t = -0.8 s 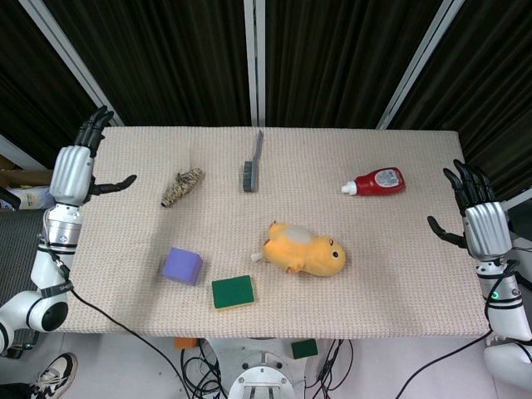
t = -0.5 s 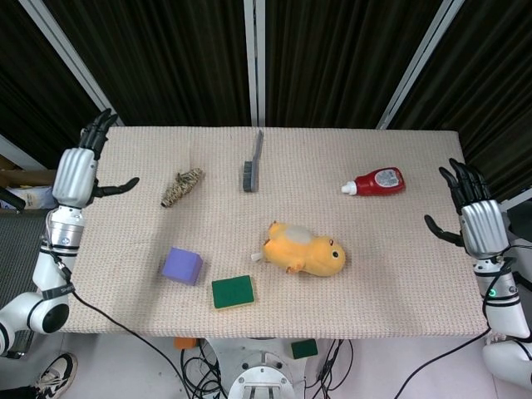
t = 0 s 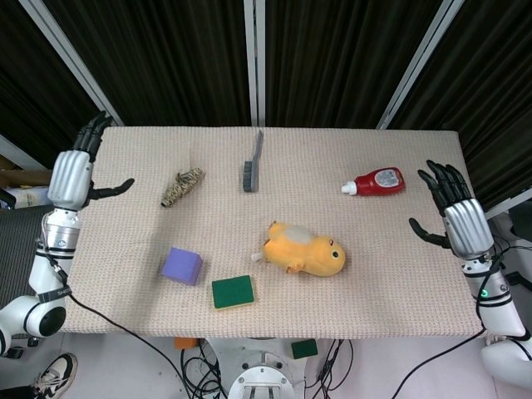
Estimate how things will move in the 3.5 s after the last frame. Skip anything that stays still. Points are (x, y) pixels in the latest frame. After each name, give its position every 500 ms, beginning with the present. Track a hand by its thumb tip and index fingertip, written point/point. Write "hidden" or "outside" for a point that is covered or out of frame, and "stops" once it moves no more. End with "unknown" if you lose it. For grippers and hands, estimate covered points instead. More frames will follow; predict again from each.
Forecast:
left robot hand: (133, 180)/(111, 117) (129, 181)/(103, 123) (125, 183)/(99, 125) (124, 184)/(100, 126) (126, 185)/(103, 127) (125, 186)/(102, 128) (124, 189)/(103, 130) (124, 192)/(104, 131)
right robot hand: (411, 219)/(419, 171) (351, 258)/(339, 204) (315, 283)/(294, 231) (308, 292)/(288, 242) (301, 288)/(282, 236) (303, 297)/(282, 249) (314, 264)/(304, 209) (322, 237)/(322, 177)

